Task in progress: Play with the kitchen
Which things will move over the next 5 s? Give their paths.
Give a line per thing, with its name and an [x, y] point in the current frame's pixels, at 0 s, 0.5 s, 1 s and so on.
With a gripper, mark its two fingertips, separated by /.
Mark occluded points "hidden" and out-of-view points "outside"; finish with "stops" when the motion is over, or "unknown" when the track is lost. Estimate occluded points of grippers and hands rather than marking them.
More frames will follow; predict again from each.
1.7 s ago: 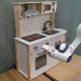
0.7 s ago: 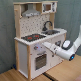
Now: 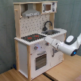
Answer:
gripper: [44, 39]/[48, 42] [45, 35]/[49, 38] [46, 32]/[51, 34] [46, 30]/[51, 31] [47, 27]/[52, 28] [48, 22]/[54, 22] [50, 17]/[55, 17] [52, 12]/[57, 12] [52, 9]/[57, 9] [52, 7]/[57, 6] [51, 8]/[57, 7]

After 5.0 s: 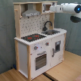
gripper: [51, 8]/[57, 7] [50, 9]/[56, 8] [48, 10]/[53, 9] [49, 9]/[54, 8] [48, 9]/[53, 9] [47, 10]/[52, 9] [45, 9]/[50, 9] [43, 10]/[49, 10] [42, 10]/[47, 10] [40, 10]/[45, 10] [40, 9]/[45, 9]

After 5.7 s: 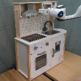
gripper: [42, 9]/[42, 9] [39, 9]/[44, 9] [40, 9]/[45, 9] [43, 9]/[43, 9] [43, 8]/[43, 8] [41, 8]/[45, 8] [41, 9]/[46, 9] [42, 9]/[48, 9] [44, 10]/[49, 9] [46, 9]/[46, 9] [47, 10]/[47, 10]

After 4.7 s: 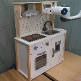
gripper: [46, 9]/[46, 9] [45, 10]/[48, 10] [45, 9]/[50, 9] [46, 9]/[49, 9] [47, 9]/[47, 9] [45, 9]/[48, 9] [43, 9]/[48, 9] [42, 9]/[47, 9] [45, 9]/[45, 9] [45, 9]/[45, 9] [47, 9]/[47, 9]

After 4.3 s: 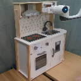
white toy microwave door: [49, 8] [50, 8] [51, 8] [51, 8] [51, 8] [51, 8] stops
gripper: [45, 9]/[45, 9] [46, 9]/[46, 9] [48, 10]/[48, 10] [50, 10]/[50, 10] [48, 10]/[53, 9] [49, 9]/[53, 9] [50, 8]/[55, 7] [50, 6]/[55, 5] [50, 3]/[55, 3] [50, 1]/[56, 1] outside/[56, 1]

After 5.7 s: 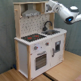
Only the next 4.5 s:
gripper: outside/[56, 2] outside/[56, 2] outside/[56, 3] outside/[56, 5] [52, 1]/[55, 6] [52, 1]/[53, 7] [51, 1]/[52, 8] [50, 2]/[51, 8] [49, 3]/[49, 10] [47, 4]/[47, 11]

